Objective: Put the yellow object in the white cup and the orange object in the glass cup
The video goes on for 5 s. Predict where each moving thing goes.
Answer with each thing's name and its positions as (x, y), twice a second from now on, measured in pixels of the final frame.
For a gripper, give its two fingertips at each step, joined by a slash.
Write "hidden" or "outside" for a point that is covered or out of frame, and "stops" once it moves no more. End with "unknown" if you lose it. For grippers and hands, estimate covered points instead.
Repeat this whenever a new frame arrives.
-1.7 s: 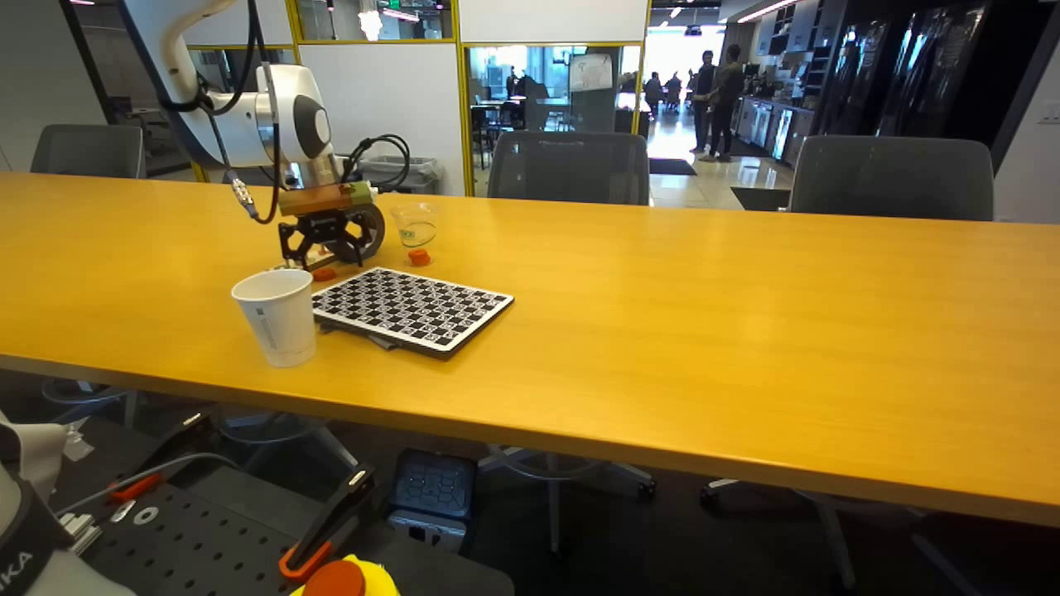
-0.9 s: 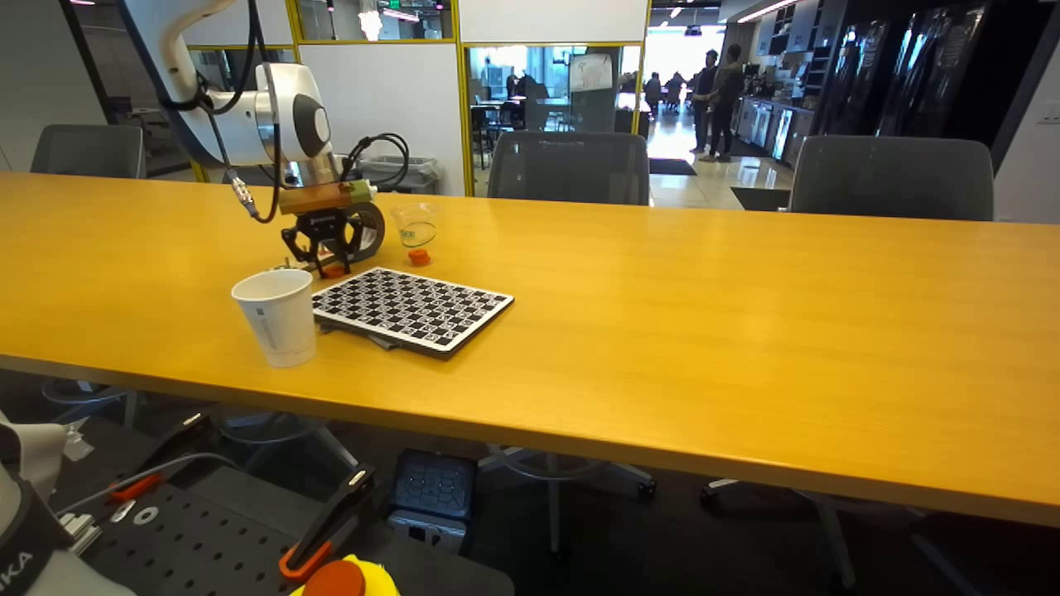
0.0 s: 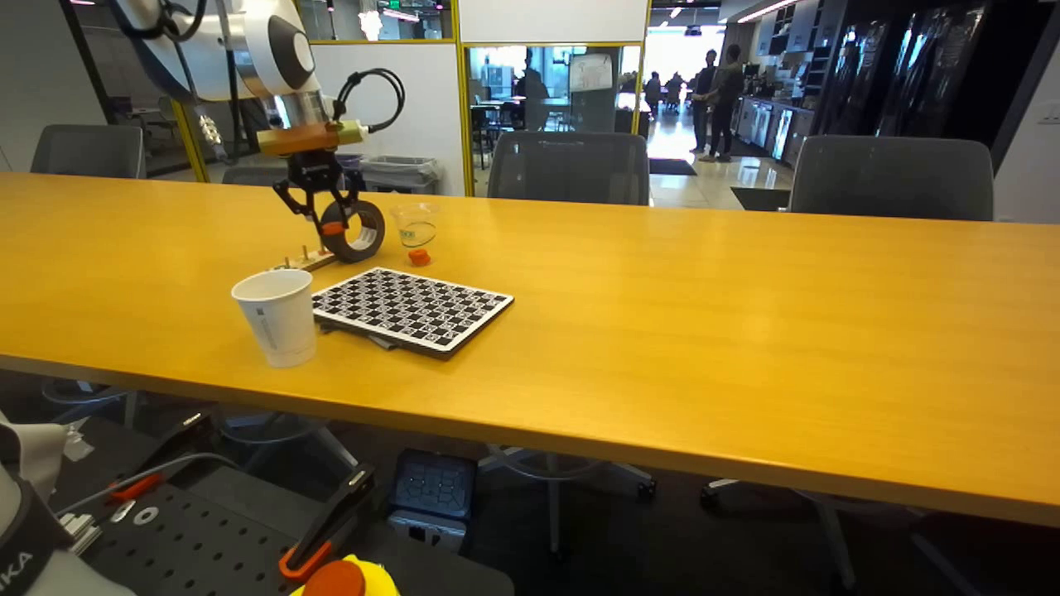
orange disc: (333, 228) (352, 190) (376, 208) (401, 230) (426, 252) stops
gripper: (346, 228)/(323, 233) (365, 187)/(342, 193) (408, 192)/(386, 196) (418, 202)/(397, 205) (429, 199)/(393, 206) (422, 189)/(375, 194) (352, 200)/(296, 203) (277, 235)/(214, 244) (264, 258)/(202, 277) (274, 268)/(215, 289) (285, 275)/(229, 294)

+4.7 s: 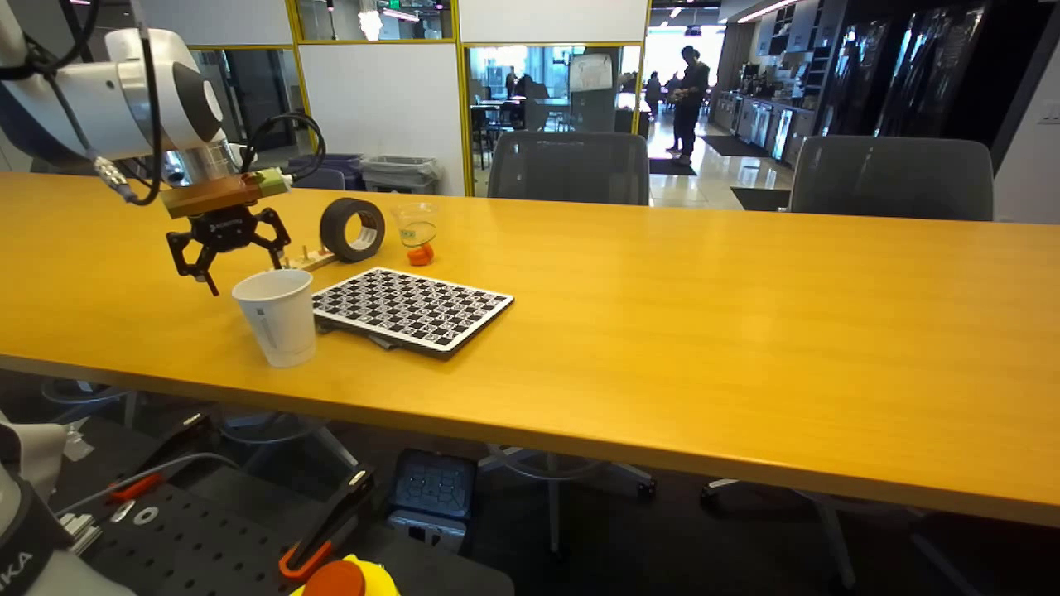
orange disc: hidden hidden hidden hidden hidden hidden (313, 257) (345, 215) (375, 204) (403, 202) (415, 235)
gripper: (276, 271)/(219, 291) (289, 278)/(234, 296) (299, 284)/(245, 302) (308, 285)/(255, 303) (306, 291)/(265, 305) (300, 290)/(276, 297) (318, 266)/(295, 272) (356, 211)/(335, 217) (397, 194)/(378, 200) (419, 199)/(400, 204) (433, 195)/(397, 204)

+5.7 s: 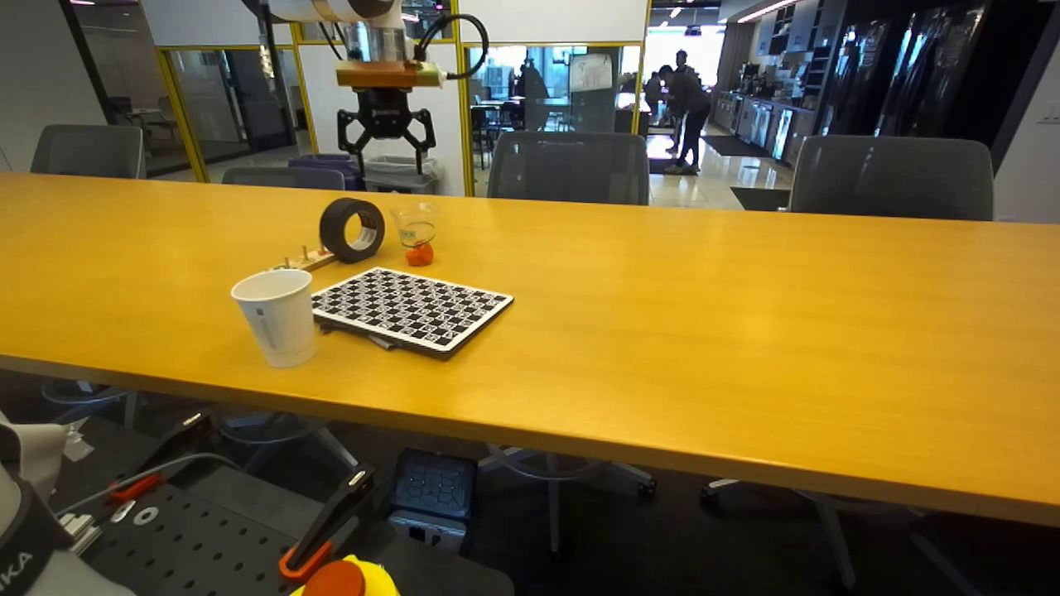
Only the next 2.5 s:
gripper: (418, 173)/(367, 177) (360, 160)/(297, 157) (268, 140)/(189, 130) (218, 92)/(128, 81) (237, 86)/(149, 79) (249, 92)/(161, 87)

